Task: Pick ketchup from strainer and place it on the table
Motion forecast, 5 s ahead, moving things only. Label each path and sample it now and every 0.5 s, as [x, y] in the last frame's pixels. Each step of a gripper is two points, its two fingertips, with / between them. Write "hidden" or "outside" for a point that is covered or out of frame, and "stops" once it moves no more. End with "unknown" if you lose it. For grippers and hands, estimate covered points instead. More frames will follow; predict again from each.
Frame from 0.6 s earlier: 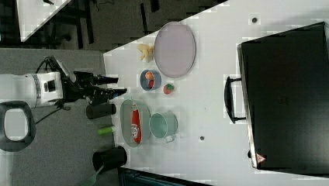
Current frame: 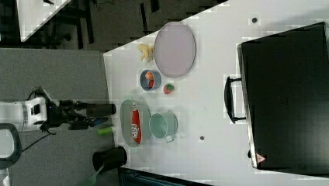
red ketchup bottle: [136, 125] [136, 125] [136, 125] [136, 125] [135, 125] [135, 125] [134, 125] [119, 122] [125, 103] [141, 82] [169, 89]
black robot gripper: [99, 106]/[107, 119] [104, 116]/[113, 125] [109, 126]/[119, 131] [119, 133]/[131, 134] [124, 133]/[134, 134] [128, 133]/[136, 134] [131, 133]/[137, 134] [118, 132]/[124, 133] [124, 115]/[131, 116] [139, 94]/[147, 97] [165, 100]/[173, 104]

